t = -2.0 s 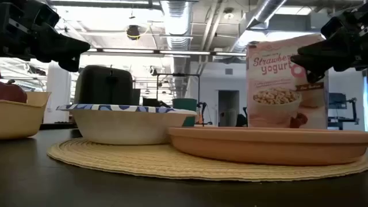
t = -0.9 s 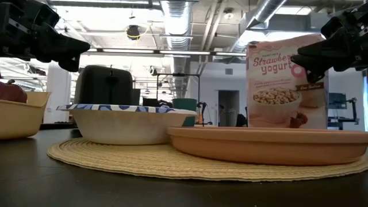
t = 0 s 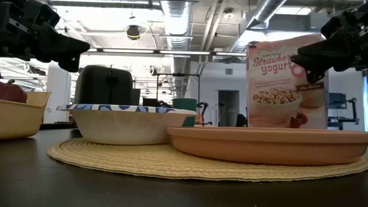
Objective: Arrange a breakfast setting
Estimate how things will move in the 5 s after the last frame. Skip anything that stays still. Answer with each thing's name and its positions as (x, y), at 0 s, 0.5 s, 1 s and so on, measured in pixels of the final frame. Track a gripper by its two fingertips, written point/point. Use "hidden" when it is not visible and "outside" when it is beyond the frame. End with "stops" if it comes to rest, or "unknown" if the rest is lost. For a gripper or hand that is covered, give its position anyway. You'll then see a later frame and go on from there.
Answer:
pink strawberry yogurt cereal bag: (287, 85) (287, 85) (287, 85) (287, 85) (287, 85) (287, 85) (287, 85) (287, 85) (287, 79) (283, 68) (279, 56)
left gripper: (90, 45)/(89, 48) (91, 30)/(90, 33) (107, 21)/(106, 24) (150, 15)/(149, 19) (201, 12)/(197, 17) (233, 35)/(224, 42) (254, 58)/(242, 64) (262, 74)/(253, 75) (268, 75)/(261, 75) (266, 62)/(260, 62) (264, 49)/(259, 50)
right gripper: (298, 51)/(290, 59) (298, 51)/(290, 59) (298, 50)/(290, 58) (297, 49)/(290, 58) (296, 49)/(289, 57) (294, 52)/(288, 59) (292, 53)/(287, 60) (291, 54)/(286, 60) (291, 53)/(286, 60) (291, 51)/(285, 59) (292, 49)/(284, 59)

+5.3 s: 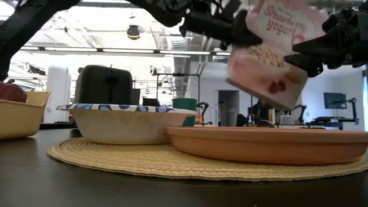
pink strawberry yogurt cereal bag: (277, 49) (243, 18) (223, 0) (224, 0) (224, 0) (222, 0) (220, 0) (218, 0) (215, 0) (217, 0) (229, 4)
left gripper: (263, 41)/(259, 43) (219, 16)/(216, 16) (192, 0)/(190, 0) (191, 0)/(189, 0) (191, 0)/(189, 0) (190, 0)/(188, 0) (188, 0)/(187, 0) (185, 0)/(184, 0) (181, 0)/(181, 0) (158, 0)/(154, 10) (128, 0)/(128, 9)
right gripper: (292, 48)/(283, 59) (291, 39)/(283, 51) (291, 29)/(283, 42) (289, 17)/(281, 33) (279, 9)/(271, 25) (260, 3)/(254, 14) (249, 0)/(245, 8) (249, 1)/(247, 7) (249, 2)/(250, 6) (260, 13)/(262, 16) (276, 16)/(277, 18)

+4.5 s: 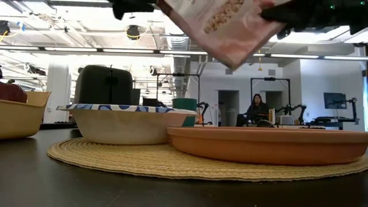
pink strawberry yogurt cereal bag: (217, 0) (229, 4) (220, 0) (212, 0) (205, 9) (207, 24) (212, 22) (214, 22) (218, 12) (214, 14) (211, 16)
left gripper: (158, 0)/(154, 10) (128, 0)/(128, 9) (106, 0)/(109, 0) stops
right gripper: (260, 13)/(262, 16) (276, 16)/(277, 18) (275, 0)/(277, 1) (269, 0)/(270, 0) (256, 0)/(257, 0) (253, 0)/(254, 0) (255, 0)/(256, 0) (257, 0)/(258, 0) (261, 0)/(262, 0) (257, 0)/(259, 0) (255, 0)/(256, 0)

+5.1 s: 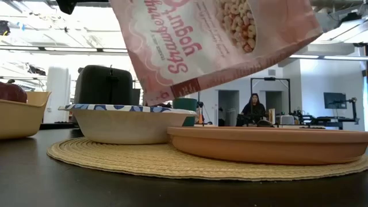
pink strawberry yogurt cereal bag: (211, 16) (210, 33) (205, 25) (208, 22) (209, 24) (210, 24) (208, 25) (211, 24) stops
white paper bowl with blue patterned rim: (127, 122) (135, 115) (134, 122) stops
right gripper: (254, 0)/(255, 0) (251, 0)/(252, 0) (247, 0)/(248, 0) (249, 0)/(250, 0) (250, 0)/(251, 0) (251, 0)/(252, 0) (249, 0)/(250, 0) (252, 0)/(253, 0) stops

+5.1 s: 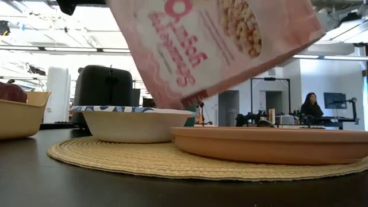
pink strawberry yogurt cereal bag: (213, 23) (230, 0) (240, 0) (253, 0) (243, 0) (229, 0) (221, 0) (214, 0) (209, 0) (205, 0) (211, 4)
left gripper: (106, 0)/(110, 1) (108, 0)/(111, 1) (111, 0)/(114, 3) (117, 0)/(120, 5) (134, 0)/(128, 22) (173, 0)/(170, 1) (181, 0)/(179, 0) (183, 0)/(181, 0) (177, 4)/(174, 5) (175, 15)/(172, 17) (172, 15)/(169, 20)
right gripper: (254, 0)/(255, 0) outside outside (308, 0)/(309, 0) (282, 0)/(283, 0) (262, 0)/(263, 0) (251, 0)/(252, 0) (249, 0)/(250, 0) (255, 0)/(255, 0) (254, 0)/(249, 0) (252, 3)/(249, 3)

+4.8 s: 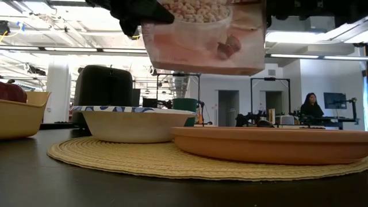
pink strawberry yogurt cereal bag: (204, 1) (221, 9) (240, 29) (261, 65) (270, 82) (271, 85) stops
left gripper: (175, 19)/(172, 21) (168, 10)/(165, 18) (163, 5)/(161, 17) (161, 6)/(159, 20) stops
right gripper: (252, 0)/(247, 0) (253, 7)/(252, 9) (259, 26)/(261, 28) (274, 63)/(276, 64) (281, 83)/(283, 83) (280, 87)/(285, 87) (279, 78)/(286, 78) (278, 66)/(287, 67) (277, 53)/(287, 55) (276, 40)/(287, 42) (277, 32)/(287, 35)

